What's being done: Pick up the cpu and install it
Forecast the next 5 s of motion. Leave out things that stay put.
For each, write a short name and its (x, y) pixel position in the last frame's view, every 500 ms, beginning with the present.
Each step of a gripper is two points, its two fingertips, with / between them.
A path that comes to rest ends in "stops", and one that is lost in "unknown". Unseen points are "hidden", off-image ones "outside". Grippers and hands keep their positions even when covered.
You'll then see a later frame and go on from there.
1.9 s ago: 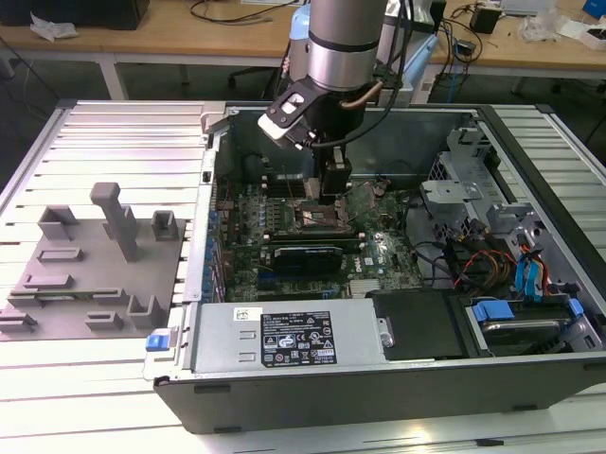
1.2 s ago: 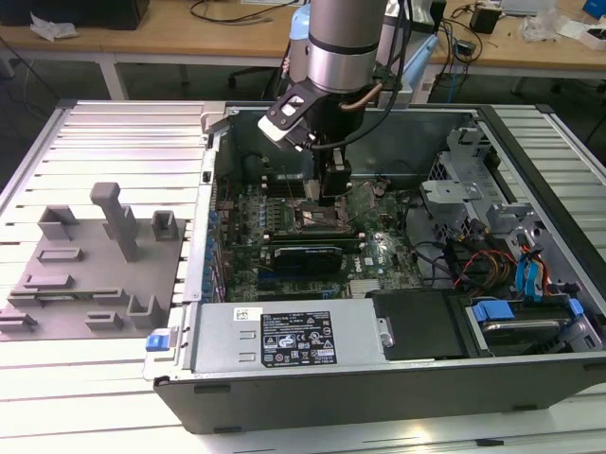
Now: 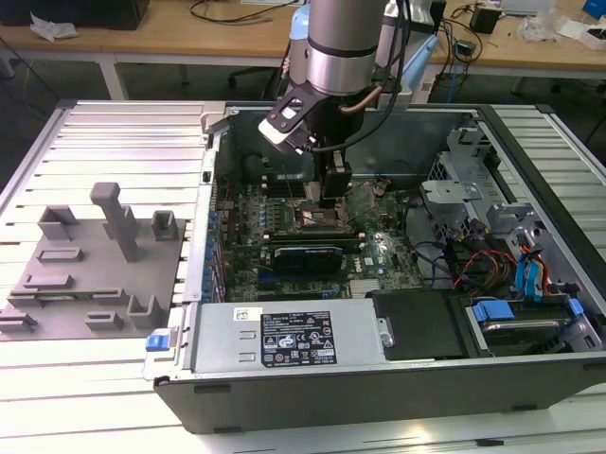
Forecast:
square silver CPU chip: (320, 193) (320, 195) (320, 197) (320, 198) (319, 200) (319, 201) (318, 202) stops
gripper: (325, 208)/(320, 187) (326, 210)/(320, 190) (325, 210)/(319, 190) (324, 212)/(319, 192) (324, 214)/(318, 194) (324, 214)/(319, 194) (323, 216)/(319, 195) (322, 218)/(319, 198) stops

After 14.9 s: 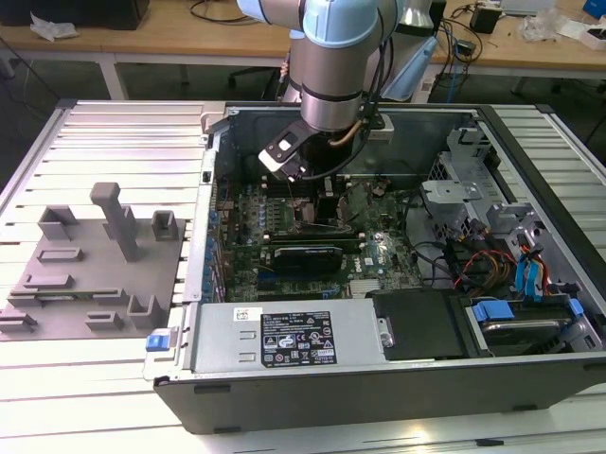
gripper: (320, 226)/(316, 204) (320, 226)/(316, 204) (320, 224)/(316, 202) (320, 223)/(317, 201) (320, 222)/(317, 202) (319, 216)/(318, 210) stops

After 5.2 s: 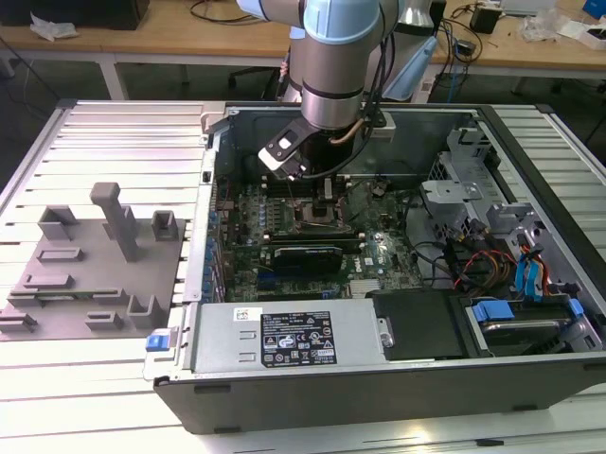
gripper: (318, 215)/(318, 215) (318, 215)/(318, 215) (318, 214)/(318, 214) (319, 211)/(319, 211) (320, 203)/(320, 203) (321, 193)/(321, 193) (321, 193)/(321, 192) (321, 192)/(321, 192) (321, 191)/(321, 191) stops

